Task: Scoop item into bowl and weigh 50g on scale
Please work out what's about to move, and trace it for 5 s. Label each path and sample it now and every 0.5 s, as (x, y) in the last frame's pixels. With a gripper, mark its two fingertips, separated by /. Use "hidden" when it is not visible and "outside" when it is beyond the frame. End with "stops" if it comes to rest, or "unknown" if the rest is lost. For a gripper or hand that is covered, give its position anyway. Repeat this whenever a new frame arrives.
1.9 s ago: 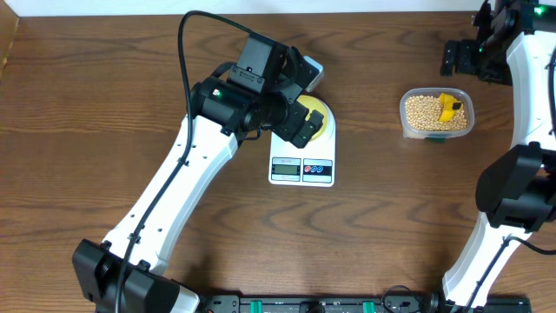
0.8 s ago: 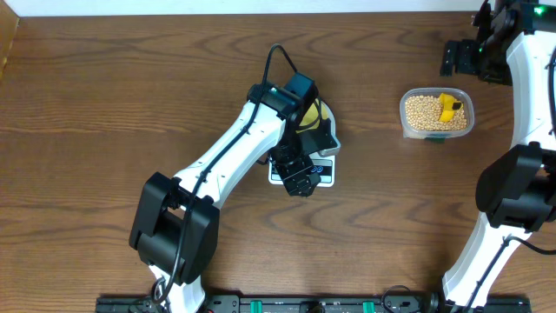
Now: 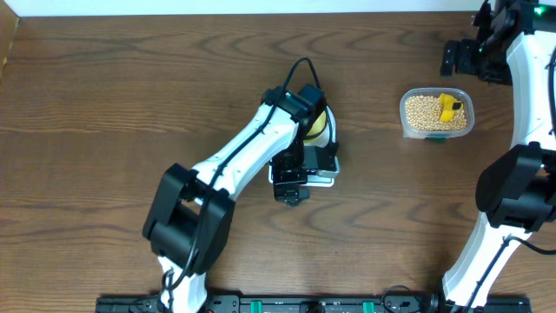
robot's left gripper: (291, 169)/(293, 205) (297, 175)/(285, 210) (302, 180)/(287, 212) (302, 178)/(286, 209) (304, 178)/(285, 208) (306, 176)/(288, 206) stops

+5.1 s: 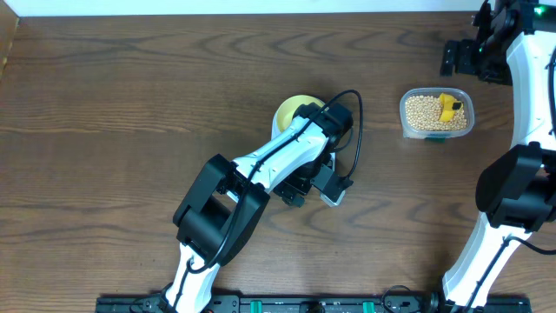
robot's left gripper: (309, 173)/(289, 203) (310, 170)/(289, 200) (309, 169)/(288, 198) (310, 165)/(288, 195) (305, 166)/(283, 197) (296, 158)/(283, 193) (265, 137)/(266, 171) (239, 104)/(246, 140) (232, 105)/(242, 138) (241, 107)/(258, 132) (252, 115)/(273, 134)

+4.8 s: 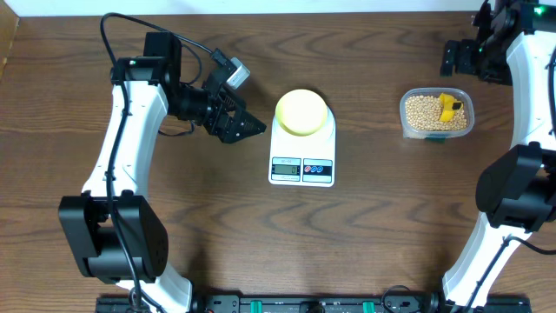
robot's left gripper: (247, 105)/(264, 128) (259, 127)/(290, 142) (266, 152)/(301, 168) (264, 156)/(299, 174) (267, 159)/(300, 179) (270, 152)/(302, 173) (258, 139)/(294, 162) (246, 170)/(282, 187) (245, 171)/(280, 190) (232, 164)/(267, 182) (184, 149)/(223, 151)

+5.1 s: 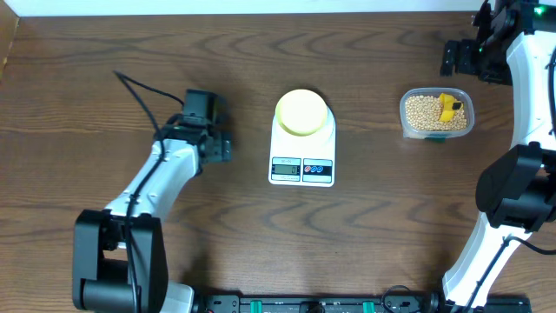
robot's left gripper: (177, 145)/(216, 145) (152, 132)/(192, 126) (119, 130)/(158, 117) (87, 126)/(126, 108) (101, 122)/(140, 106) (159, 114)/(205, 111) (211, 124)/(255, 129) (243, 149)/(285, 161) (268, 169)/(301, 195) (243, 160)/(283, 176) (225, 160)/(264, 174)

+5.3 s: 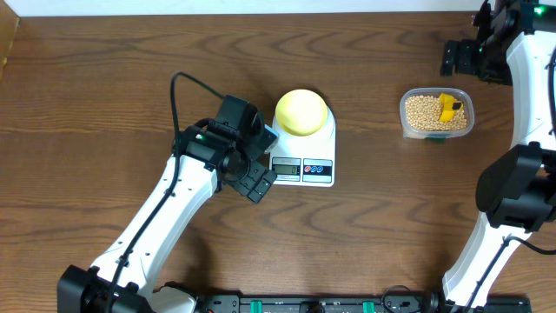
robot's left gripper: (233, 160)/(265, 186) (245, 161)/(264, 197) (253, 155)/(260, 197) (262, 157)/(266, 196) (267, 154)/(269, 194) (268, 156)/(270, 193) (260, 150)/(264, 186) (253, 147)/(259, 182) (262, 160)/(259, 196) (263, 157)/(257, 194) (267, 158)/(260, 195)

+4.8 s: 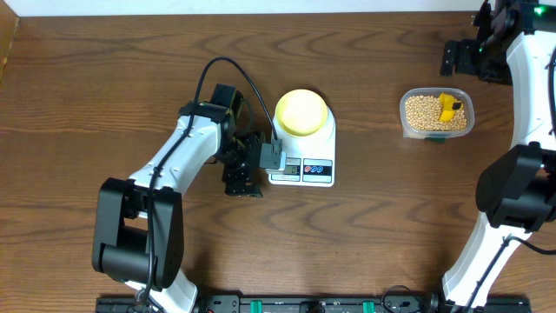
robot's right gripper: (443, 70)/(487, 77) (443, 70)/(487, 77) (443, 70)/(487, 77) (443, 70)/(487, 77) (443, 68)/(488, 75) (449, 78)/(495, 84) (449, 86)/(479, 91) (430, 110)/(448, 112) (446, 102)/(446, 102) (450, 84)/(450, 84) (448, 77)/(470, 79)

